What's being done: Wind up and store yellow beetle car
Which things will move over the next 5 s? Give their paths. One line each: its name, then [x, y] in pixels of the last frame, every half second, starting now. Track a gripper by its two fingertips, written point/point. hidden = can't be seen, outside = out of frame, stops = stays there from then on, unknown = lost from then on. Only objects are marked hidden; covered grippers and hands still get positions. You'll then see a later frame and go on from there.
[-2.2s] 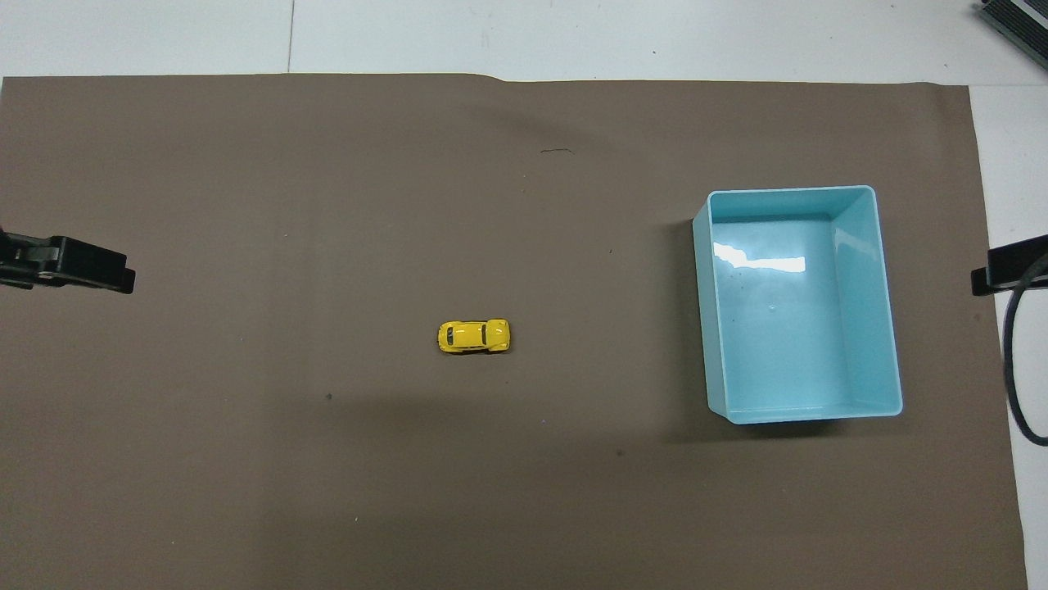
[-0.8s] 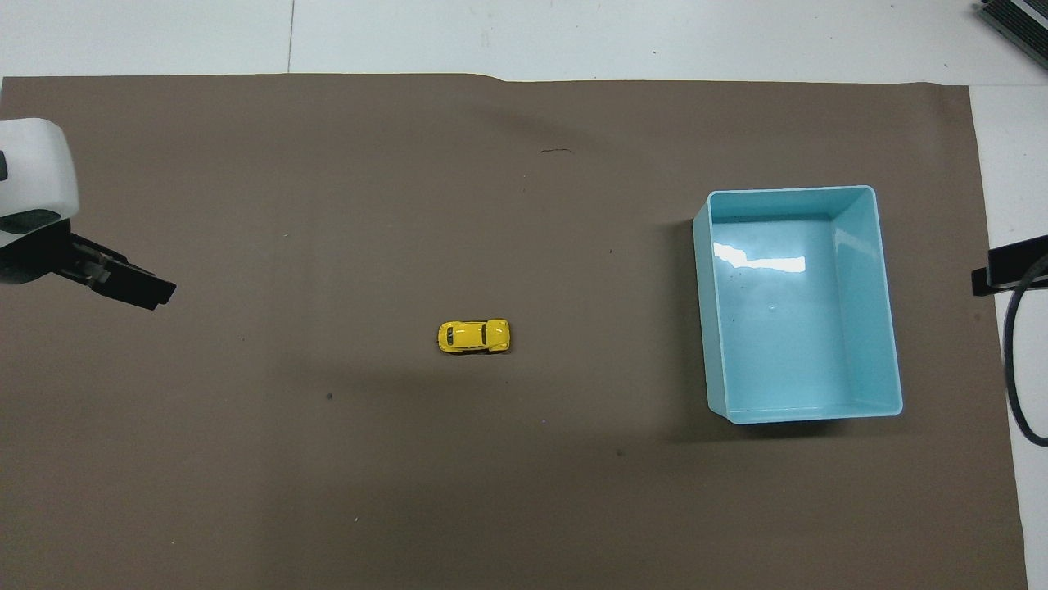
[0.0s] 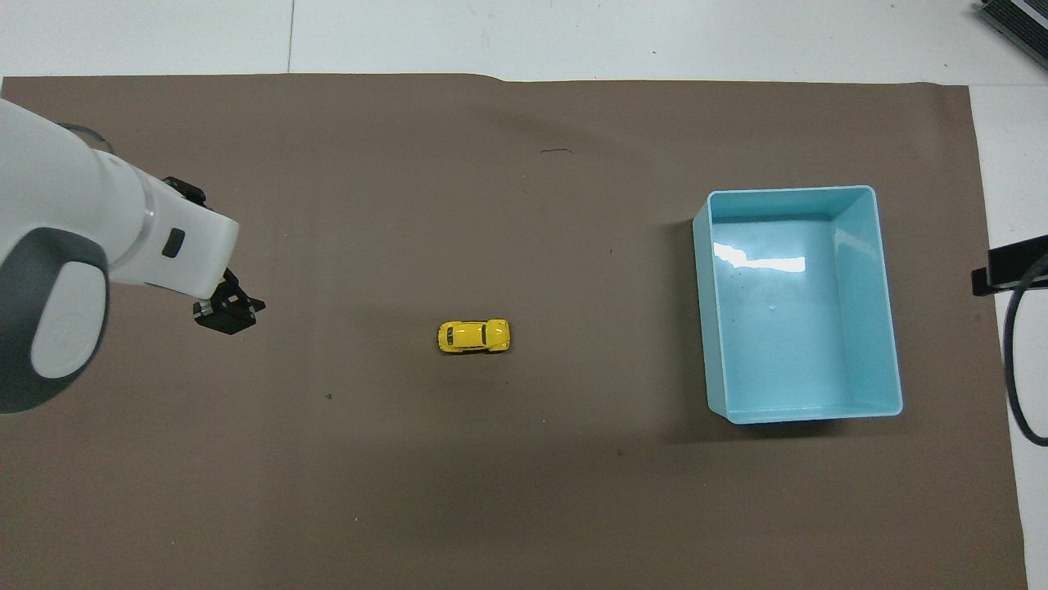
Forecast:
yellow beetle toy car: [475, 336] [475, 336] [475, 336] [475, 336] [475, 336] hidden [442, 326] [425, 324] [391, 318] [352, 313] [345, 312]
robot's left gripper: [255, 303]/[226, 233] [363, 318]/[348, 251] [441, 336]/[434, 275] [480, 353]/[471, 298] [477, 362]/[470, 306] [474, 352]/[470, 326] [455, 345]/[453, 318] [418, 337]/[419, 311] [387, 332]/[387, 306] [343, 324]/[343, 297] [328, 322]/[330, 295]

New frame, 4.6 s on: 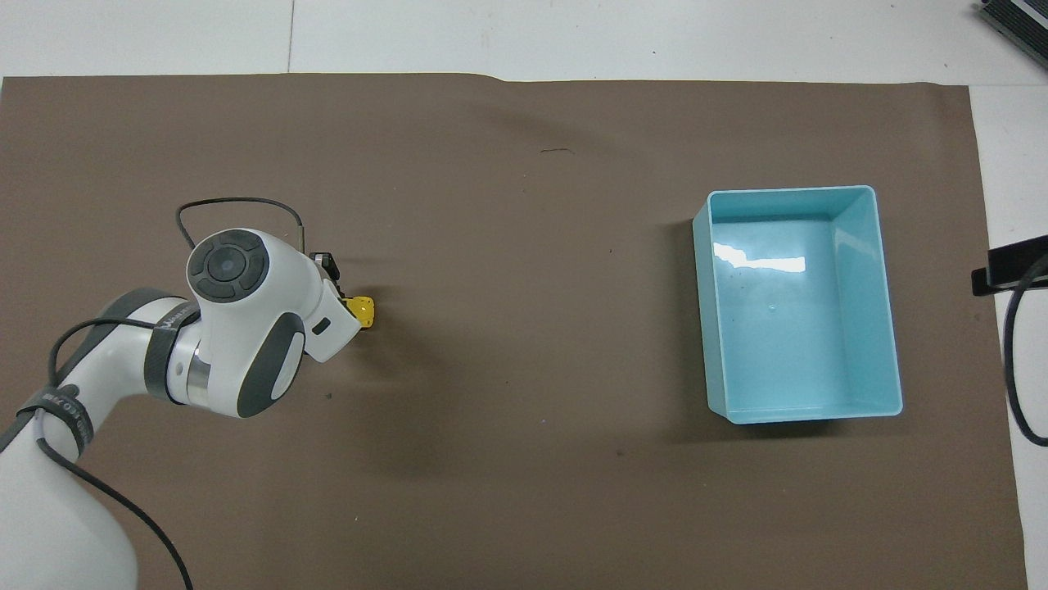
yellow beetle toy car: [339, 311] [348, 313] [463, 314] [610, 315] [662, 315] stops
robot's left gripper: [332, 322]/[334, 296] [327, 324]/[329, 288] [268, 281]/[244, 218] [209, 238]/[138, 204] [158, 233]/[71, 222] [107, 252]/[10, 246] [99, 265]/[2, 261] stops
robot's right gripper: outside/[983, 284] outside/[983, 284] outside/[989, 283] outside/[991, 283] outside/[995, 284] outside/[1002, 335] [987, 269]/[976, 364] [843, 255]/[842, 342] [753, 276]/[753, 350] [716, 268]/[715, 333] [692, 260]/[690, 321]

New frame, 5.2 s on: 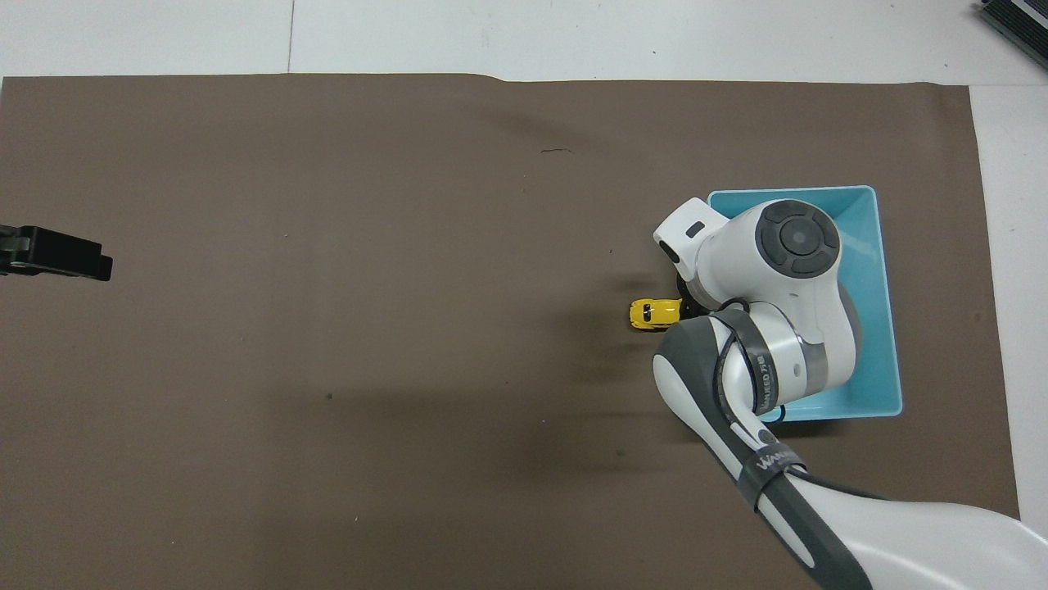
yellow beetle toy car: [666, 315] [666, 315] [666, 308] [652, 296] [635, 273] [717, 268] [797, 287] [797, 311] [790, 320] [784, 321] [781, 321]
robot's right gripper: [684, 262]/[682, 321] [664, 282]/[664, 326] [663, 293]/[663, 318] [636, 276]/[633, 301] [633, 257]/[629, 284] [722, 250]/[720, 279] [806, 270]/[810, 299] [794, 296]/[798, 323] [787, 305]/[790, 330] [782, 305]/[785, 330] [788, 281]/[799, 340]

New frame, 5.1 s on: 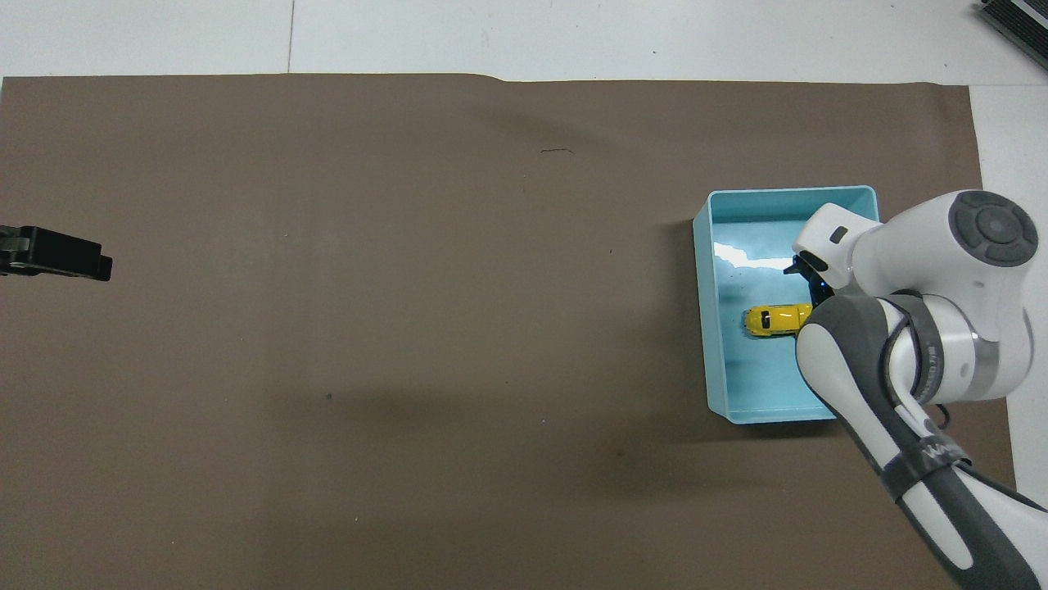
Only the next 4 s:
robot's left gripper: [98, 267]/[1, 262] [98, 267]/[1, 262] [98, 267]/[1, 262] [98, 267]/[1, 262] [81, 275]/outside [79, 289]/outside [76, 289]/outside stops
robot's right gripper: [793, 274]/[803, 334] [828, 234]/[826, 301] [911, 227]/[883, 302] [988, 240]/[926, 298] [1036, 263]/[941, 278] [1042, 273]/[944, 263] outside/[960, 262] stops

